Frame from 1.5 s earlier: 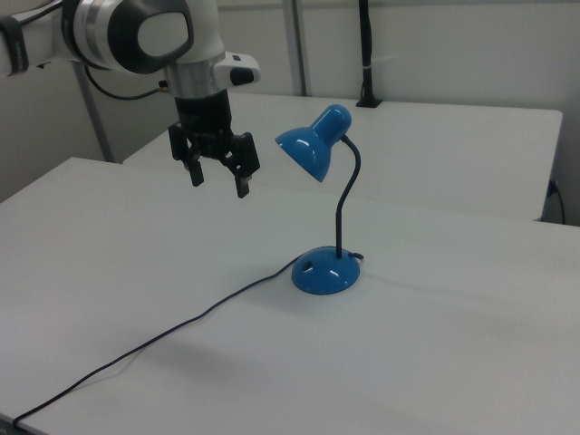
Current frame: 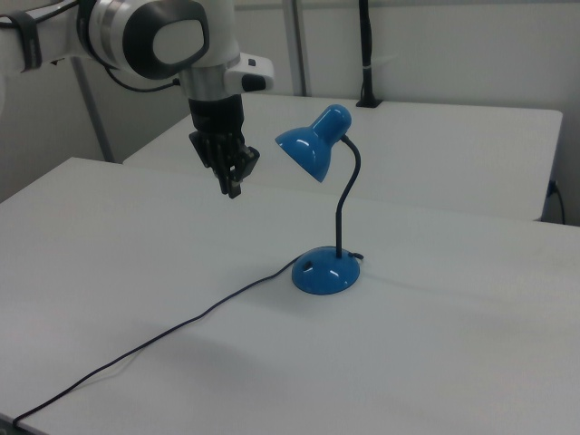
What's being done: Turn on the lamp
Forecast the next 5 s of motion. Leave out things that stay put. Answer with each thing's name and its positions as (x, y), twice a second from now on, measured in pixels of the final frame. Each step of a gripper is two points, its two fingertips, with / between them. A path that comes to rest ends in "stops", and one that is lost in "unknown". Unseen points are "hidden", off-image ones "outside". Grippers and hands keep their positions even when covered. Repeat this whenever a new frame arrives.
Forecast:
gripper: (237, 195)/(229, 192) (260, 185)/(260, 185) (269, 223)/(269, 223) (279, 252)/(278, 252) (292, 261)/(292, 261) (308, 257)/(308, 257) (310, 258)/(310, 258) (313, 256)/(313, 256) (318, 241)/(318, 241) (314, 256)/(314, 255) (312, 261)/(312, 261)

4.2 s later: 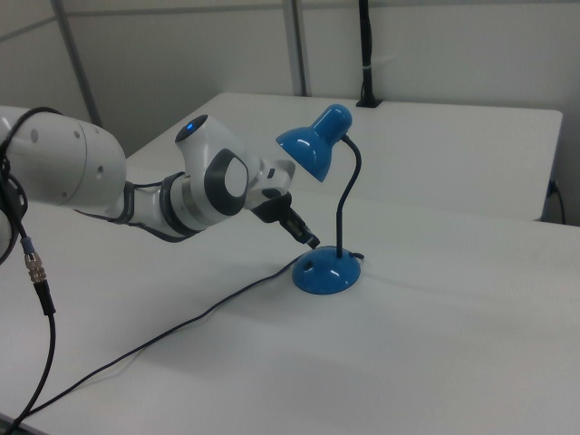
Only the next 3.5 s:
gripper: (317, 244)/(317, 243) (313, 257)/(313, 257) (312, 261)/(312, 261) (313, 262)/(312, 262) (313, 255)/(313, 255) (266, 248)/(266, 248) (231, 233)/(226, 231) (219, 197)/(181, 186)

